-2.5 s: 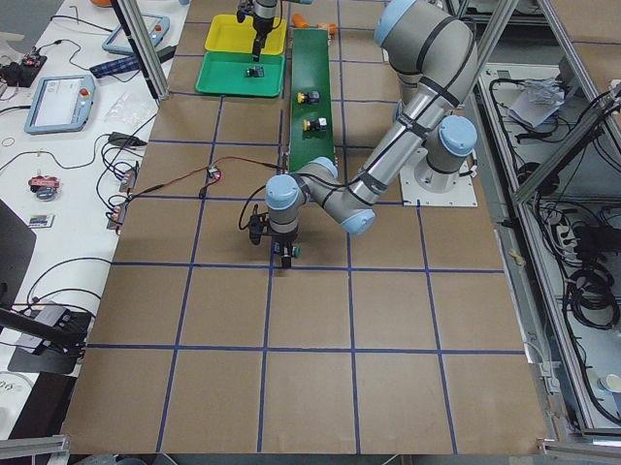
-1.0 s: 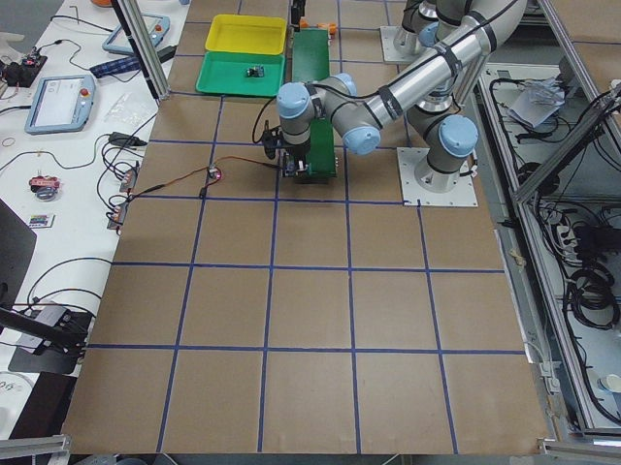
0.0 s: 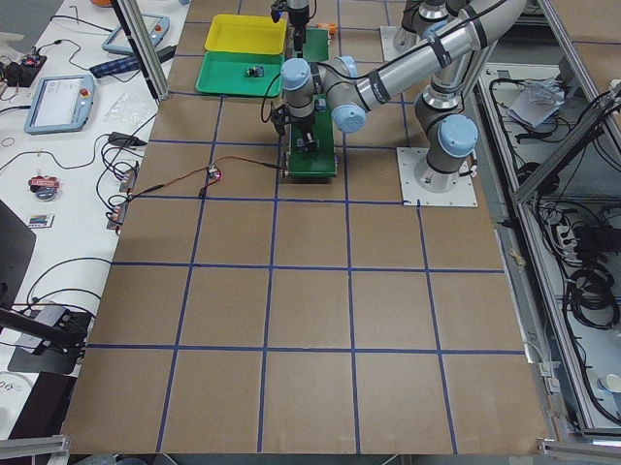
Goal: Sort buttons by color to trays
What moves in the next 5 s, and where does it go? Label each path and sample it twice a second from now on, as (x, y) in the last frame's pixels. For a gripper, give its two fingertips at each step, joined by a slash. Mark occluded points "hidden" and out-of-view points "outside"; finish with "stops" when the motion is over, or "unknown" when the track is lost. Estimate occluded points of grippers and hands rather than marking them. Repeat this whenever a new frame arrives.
green push button: (307, 144) (307, 140) (308, 136) (307, 132) (307, 129) (307, 126) (307, 122) (307, 118) (307, 113) (307, 109) (307, 104)
yellow push button: (314, 104) (314, 101) (314, 98) (314, 94) (314, 91) (313, 87) (313, 84) (313, 80) (313, 77) (313, 73) (313, 70)
robot's left gripper: (311, 150)/(307, 140) (308, 148)/(301, 128) (291, 134)/(285, 113) (295, 97)/(288, 78) (295, 82)/(290, 63) (289, 84)/(282, 64) (287, 85)/(284, 64) (286, 91)/(283, 71) stops
robot's right gripper: (301, 59)/(304, 45) (303, 75)/(305, 61) (308, 81)/(311, 68) (310, 78)/(311, 71) (300, 67)/(301, 60) (279, 39)/(281, 33) (267, 28)/(269, 22) (260, 33)/(263, 24) (260, 29)/(264, 15) (278, 12)/outside (300, 30)/(302, 15)

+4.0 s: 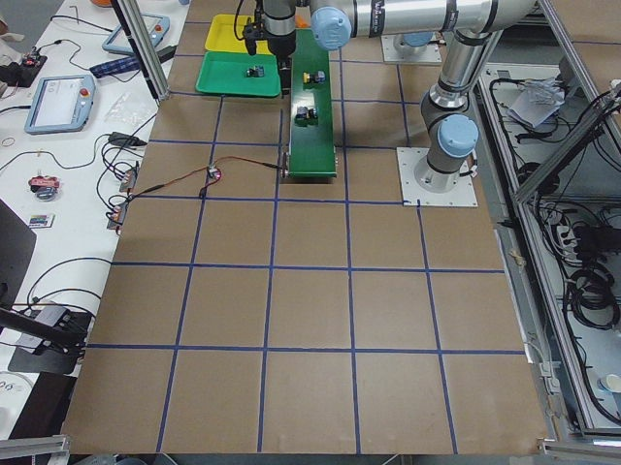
green push button: (307, 113) (307, 109) (307, 105) (307, 101) (307, 97) (307, 94) (307, 91) (307, 88) (307, 84) (307, 80) (307, 75)
yellow push button: (313, 77) (313, 73) (313, 70) (313, 67) (313, 64) (313, 61) hidden hidden hidden hidden hidden
robot's right gripper: (260, 29)/(264, 15) (277, 12)/outside (300, 29)/(301, 15) (310, 51)/(312, 36) (312, 59)/(314, 45) (315, 65)/(316, 50) (316, 64)/(318, 56) (305, 53)/(307, 46) (275, 38)/(277, 32) (263, 38)/(265, 32) (261, 36)/(265, 23)

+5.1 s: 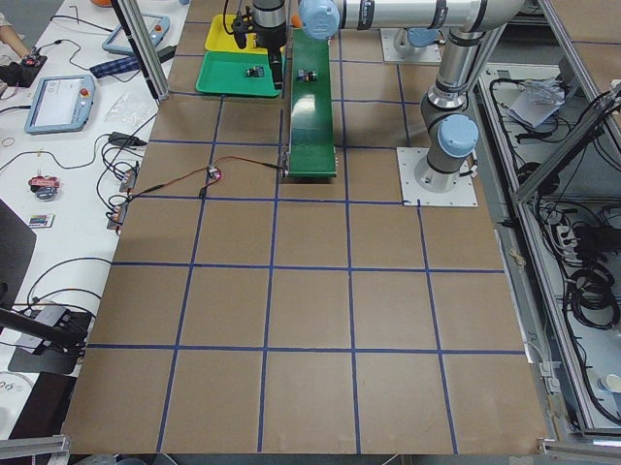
green push button: (307, 75) (306, 72) (306, 69) (305, 66) (303, 62) (293, 57) (266, 50) (248, 53) (246, 66) stops
robot's right gripper: (261, 35)/(266, 21) (278, 38)/(283, 24) (295, 61)/(300, 46) (303, 71)/(308, 56) (303, 71)/(306, 63) (292, 61)/(295, 54) (264, 47)/(267, 41) (248, 55)/(250, 49) (248, 52)/(253, 39) (268, 16)/(273, 4) outside

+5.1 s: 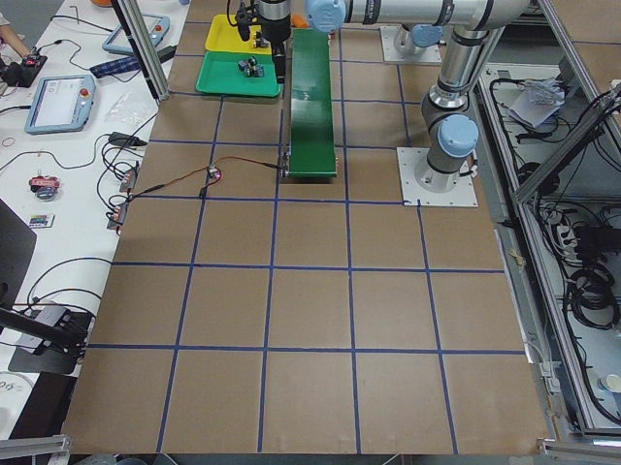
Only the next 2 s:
robot's left gripper: (280, 84)/(278, 63) (281, 83)/(278, 62) (282, 81)/(280, 60) (286, 78)/(283, 57) (281, 69)/(279, 49)

